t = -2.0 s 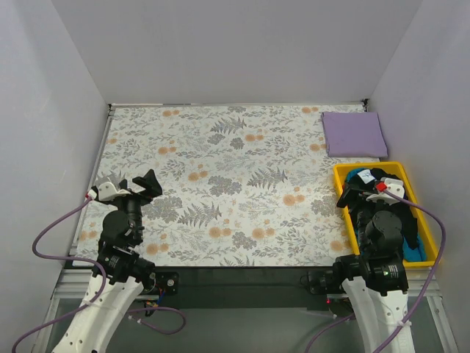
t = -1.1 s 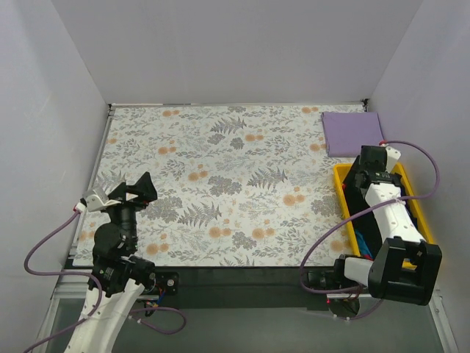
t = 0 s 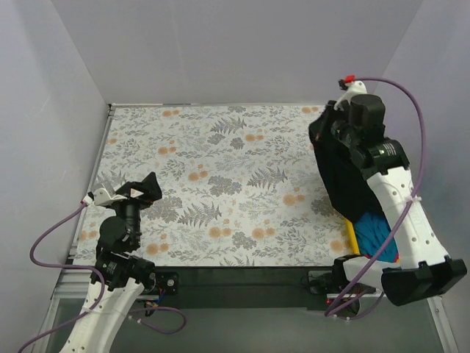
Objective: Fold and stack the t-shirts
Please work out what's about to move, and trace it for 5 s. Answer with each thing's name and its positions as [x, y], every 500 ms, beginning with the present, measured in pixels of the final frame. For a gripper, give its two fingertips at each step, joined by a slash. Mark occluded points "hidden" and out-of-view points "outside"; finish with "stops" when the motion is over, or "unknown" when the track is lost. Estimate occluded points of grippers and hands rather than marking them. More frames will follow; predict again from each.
black t-shirt: [350, 171] [162, 139] [181, 202] [187, 203] [196, 200] [222, 188] [231, 187] stops
robot's left gripper: [129, 181]/[153, 171] [131, 181]/[156, 171] [146, 182]/[170, 175] [169, 197]/[192, 188] [198, 200]/[220, 194] [233, 169]/[255, 165] [198, 227]/[221, 224] [203, 245]/[218, 245] [204, 241]/[218, 241] [205, 243]/[217, 244] [208, 241]/[210, 241]
robot's right gripper: [310, 125]/[310, 125] [207, 102]/[207, 102] [250, 160]/[262, 156] [245, 197]/[255, 190] [258, 205]/[269, 198] [267, 201]/[279, 194] [270, 204]/[282, 197] [270, 205]/[282, 199] [271, 206]/[282, 200] [271, 208]/[283, 202] [271, 210]/[283, 204]

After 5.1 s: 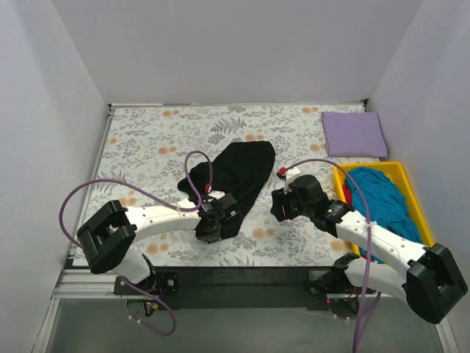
black t-shirt: [231, 185] [232, 173] [241, 165] [250, 158] [256, 150] [257, 140] [269, 168] [270, 175] [266, 175] [266, 174] [246, 168]
robot's left gripper: [208, 239]/[210, 240] [204, 184]/[206, 184] [201, 161]/[203, 161] [171, 130]/[173, 130] [176, 130]/[178, 130] [250, 152]/[252, 153] [303, 190]/[318, 199] [202, 184]/[219, 179] [203, 186]/[219, 183] [203, 182]/[205, 182] [155, 141]/[157, 141]
robot's right gripper: [271, 211]/[283, 205] [265, 187]/[275, 184] [257, 175]/[257, 175] [273, 116]/[273, 116] [274, 128]/[274, 128] [260, 102]/[262, 101] [310, 130]/[325, 127] [267, 196]/[279, 189] [258, 212]/[267, 204] [274, 202]/[274, 202] [286, 173]/[286, 173]

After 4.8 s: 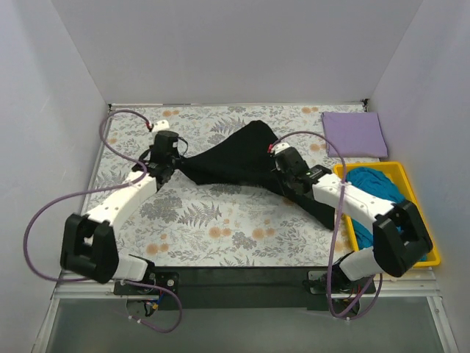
black t-shirt: [253, 167] [238, 169] [237, 174] [236, 178] [233, 193] [231, 204] [229, 191] [225, 168] stops
robot's left gripper: [172, 159]/[174, 158] [153, 143]/[154, 143] [152, 166]/[154, 166] [170, 150]/[171, 150] [143, 189]/[149, 183] [155, 191]/[165, 185] [181, 195]/[187, 192] [178, 166]/[187, 161] [158, 177]/[173, 169] [163, 223]/[173, 216] [166, 224]/[173, 220]
robot's right gripper: [288, 186]/[288, 186] [283, 177]/[283, 177] [280, 186]/[280, 186] [284, 189]/[284, 189] [282, 208]/[284, 207] [274, 203]/[279, 201] [268, 200]/[272, 198] [258, 168]/[264, 166] [274, 173]/[291, 169] [290, 197]/[307, 194] [293, 200]/[310, 198]

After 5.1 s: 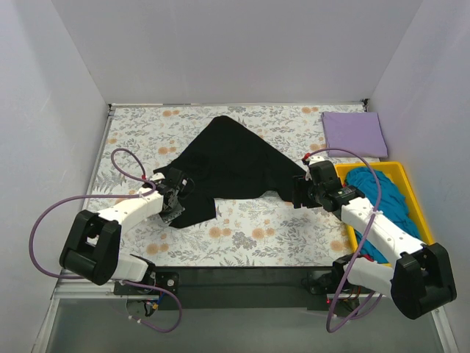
black t-shirt: [225, 168] [225, 168] [225, 168] [225, 167] [224, 162] [209, 147] [185, 146] [213, 194] [227, 214] [230, 208] [233, 202]
robot's left gripper: [172, 221]/[174, 220] [166, 210]/[168, 209] [160, 201]/[161, 200] [159, 198]/[160, 197] [157, 191]/[158, 190] [125, 127]/[126, 126] outside [98, 72]/[101, 71] [163, 130]/[164, 130] [169, 111]/[170, 110] [166, 129]/[167, 128]
robot's right gripper: [293, 201]/[311, 199] [302, 203]/[317, 204] [302, 199]/[313, 200] [299, 198]/[309, 199] [306, 199]/[306, 199] [320, 129]/[320, 129] [370, 101]/[370, 101] [333, 113]/[333, 113] [306, 151]/[306, 151] [310, 134]/[310, 134] [308, 137]/[308, 137]

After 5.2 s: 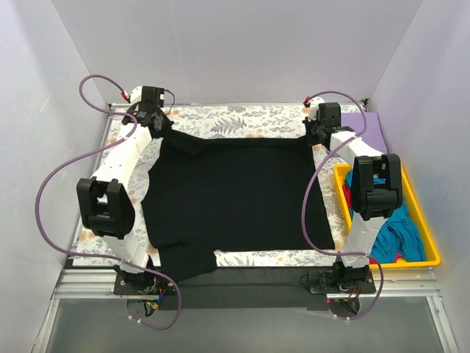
black t-shirt: [234, 199] [234, 202] [234, 205] [234, 208] stops
robot's left gripper: [164, 130]/[165, 129] [163, 149]/[165, 148] [159, 165]/[160, 164] [168, 201]/[169, 199] [167, 193]/[167, 192] [164, 193]/[165, 192] [164, 194]/[165, 193] [164, 186]/[165, 185] [164, 188]/[165, 187] [163, 188]/[164, 187] [160, 188]/[161, 186]
robot's right gripper: [308, 138]/[308, 138] [312, 145]/[312, 145] [316, 149]/[316, 149] [317, 160]/[317, 160] [318, 164]/[318, 164] [317, 173]/[318, 173] [314, 166]/[324, 167] [315, 174]/[324, 176] [315, 173]/[322, 177] [320, 173]/[320, 173] [318, 177]/[318, 177]

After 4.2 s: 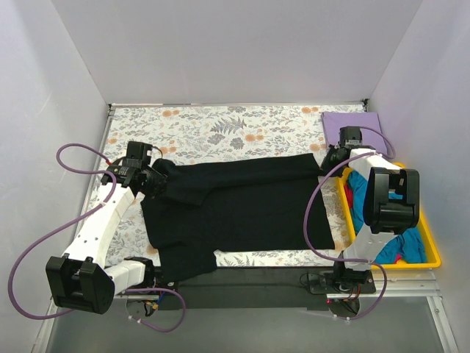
robot's left gripper: [163, 188]/[164, 187] [160, 187]/[161, 186] [160, 192]/[161, 191] [159, 185]/[160, 183] [152, 206]/[162, 193] [148, 189]/[163, 174] [149, 173]/[158, 162] [149, 167]/[151, 165] [139, 165]/[141, 162] [129, 157]/[140, 142] [141, 203]/[152, 189]
robot's right gripper: [320, 174]/[320, 174] [318, 177]/[318, 177] [319, 179]/[319, 179] [319, 181]/[319, 181] [315, 173]/[324, 176] [295, 159]/[304, 160] [295, 155]/[302, 156] [298, 154]/[305, 156] [302, 148]/[308, 150] [293, 136]/[301, 137] [213, 186]/[219, 186]

